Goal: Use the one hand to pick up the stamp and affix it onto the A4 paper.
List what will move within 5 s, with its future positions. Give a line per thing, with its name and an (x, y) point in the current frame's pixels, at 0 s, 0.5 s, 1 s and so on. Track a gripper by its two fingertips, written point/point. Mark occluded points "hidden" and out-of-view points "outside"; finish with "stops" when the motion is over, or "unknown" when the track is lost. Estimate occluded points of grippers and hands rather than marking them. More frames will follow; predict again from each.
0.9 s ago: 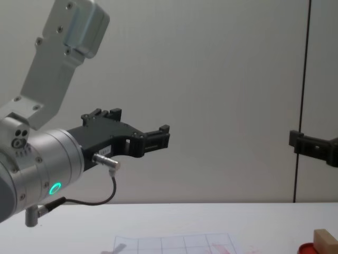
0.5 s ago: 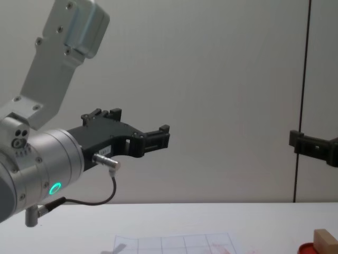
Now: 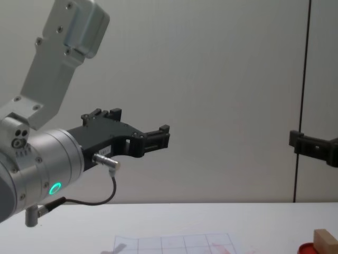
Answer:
wooden stamp: (326, 243) (326, 243) (326, 243) (326, 243) (326, 243) (326, 243) (326, 243) (326, 243) (327, 243) (320, 232) (313, 222)
right gripper: (293, 139)/(337, 129) (293, 139)/(337, 129) (300, 147)/(337, 137) (325, 182)/(337, 172) (333, 213)/(337, 204) (323, 232)/(337, 222) (313, 244)/(337, 234) (311, 244)/(337, 235) (322, 247)/(337, 242) (315, 235)/(332, 231) (308, 223)/(326, 219)

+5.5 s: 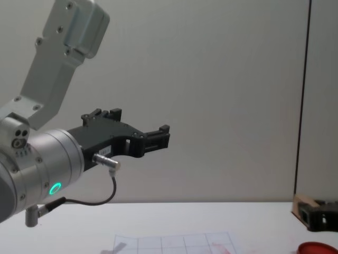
wooden stamp: (306, 211) (271, 225) (236, 240) (223, 252) hidden (220, 253) (225, 224) (259, 182) (304, 191) (322, 221) (322, 239)
right gripper: (302, 211)/(320, 207) (266, 227)/(284, 222) (231, 243)/(248, 237) (224, 253)/(241, 253) outside outside (224, 222)/(242, 219) (257, 185)/(275, 183) (301, 195)/(319, 192) (318, 225)/(336, 222) (311, 240)/(337, 236)

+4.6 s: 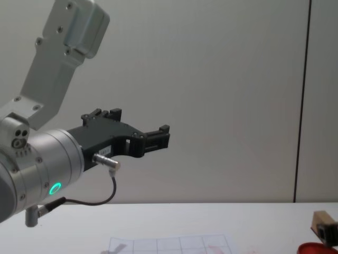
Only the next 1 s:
wooden stamp: (324, 228) (321, 242) (322, 243)
right gripper: (321, 232)/(337, 229) (308, 242)/(337, 238) (301, 220)/(337, 214)

